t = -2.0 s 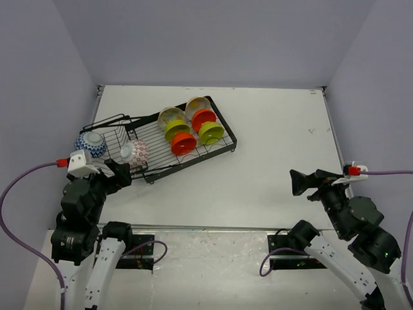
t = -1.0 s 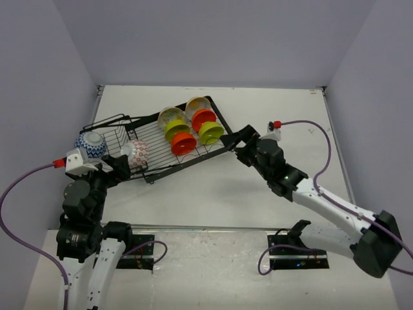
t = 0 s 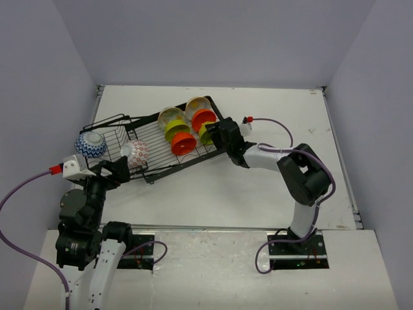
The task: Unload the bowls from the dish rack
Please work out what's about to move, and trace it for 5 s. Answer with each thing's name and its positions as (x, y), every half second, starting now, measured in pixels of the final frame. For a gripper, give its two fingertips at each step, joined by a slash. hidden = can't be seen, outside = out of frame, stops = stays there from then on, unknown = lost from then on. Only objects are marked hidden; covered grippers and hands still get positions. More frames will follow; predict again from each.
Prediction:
lime green bowl: (211, 133) (211, 133) (211, 134) (209, 132) (209, 133) (207, 126) (239, 74) (260, 89) (264, 106) (261, 107) (260, 107)
robot's right gripper: (207, 126)/(212, 135) (205, 125)/(206, 129) (207, 126)/(207, 127) (204, 126)/(204, 126) (203, 128)/(203, 128) (202, 121)/(202, 122) (229, 74)/(230, 74) (252, 97)/(252, 97) (255, 110)/(256, 110) (250, 114)/(254, 112) (244, 103)/(257, 99)

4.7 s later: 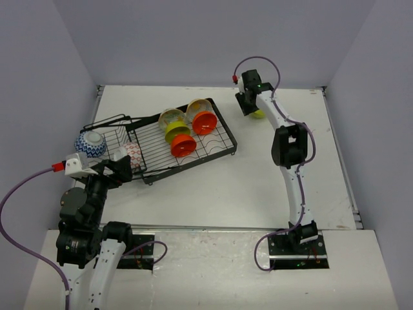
orange bowl: (183, 146) (183, 146) (183, 146) (183, 146) (183, 146) (183, 146) (182, 145) (179, 139) (199, 120) (247, 97) (290, 101)
robot's right gripper: (247, 114)/(253, 111) (229, 89)/(248, 92) (188, 115)/(199, 132) (182, 132)/(187, 147) (179, 136)/(181, 142) (180, 139)/(180, 140) (180, 138)/(180, 139) (178, 135)/(178, 135) (181, 142)/(181, 142) (241, 96)/(241, 96) (286, 93)/(286, 93)

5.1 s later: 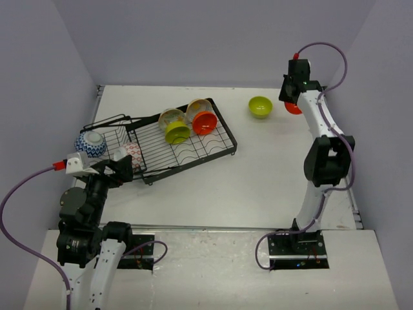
orange bowl: (296, 103) (296, 114) (294, 119) stops
robot's right gripper: (285, 99)/(286, 99) (285, 119)/(286, 119) (284, 122)/(290, 122) (283, 114)/(293, 114) (217, 115)/(229, 124) (206, 114)/(210, 129) (203, 113)/(206, 122) (202, 112)/(203, 118) (201, 113)/(201, 113) stops

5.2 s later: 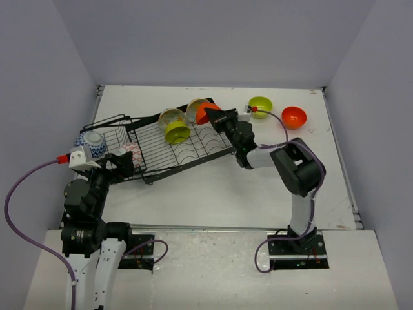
orange bowl: (208, 114) (272, 89) (301, 88) (301, 104) (298, 112) (297, 118) (297, 118) (298, 118) stops
robot's right gripper: (206, 108)/(206, 108) (278, 63)/(278, 63) (290, 106)/(290, 106) (291, 104)/(292, 104) (288, 113)/(288, 113) (286, 119)/(288, 119) (286, 118)/(289, 118) (288, 118)/(288, 118) (288, 118)/(288, 118) (287, 122)/(290, 121) (266, 108)/(273, 107)

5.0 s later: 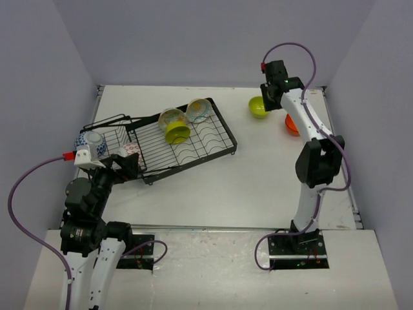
lime green bowl: (177, 132) (177, 132) (177, 132) (177, 132) (177, 132) (177, 128) (193, 110) (249, 75) (267, 77) (263, 101) (263, 106)
robot's right gripper: (271, 109)/(278, 108) (194, 127)/(201, 129) (177, 130)/(180, 140) (176, 122)/(177, 129) (175, 125)/(175, 125) (173, 120)/(173, 120) (184, 114)/(184, 114) (245, 66)/(245, 66) (257, 84)/(258, 84) (255, 106)/(255, 106) (255, 111)/(255, 111)

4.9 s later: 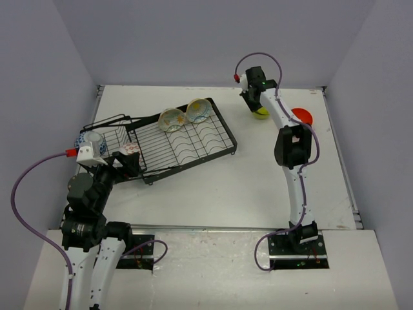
lime green bowl: (263, 105) (263, 110) (263, 112) stops
robot's left gripper: (114, 156)/(137, 152) (114, 156)/(137, 152) (114, 156)/(137, 152) (114, 156)/(137, 152) (114, 155)/(137, 152) (114, 155)/(137, 152) (118, 153)/(141, 149) (148, 123)/(174, 123) (159, 114)/(180, 122) (152, 109)/(169, 118) (159, 111)/(164, 114)
robot's right gripper: (255, 110)/(255, 110) (255, 115)/(256, 115) (256, 117)/(257, 117) (257, 119)/(257, 119) (258, 120)/(259, 119) (254, 121)/(261, 114) (241, 120)/(258, 112) (236, 146)/(254, 145) (253, 160)/(268, 153) (251, 165)/(267, 159) (252, 166)/(268, 159)

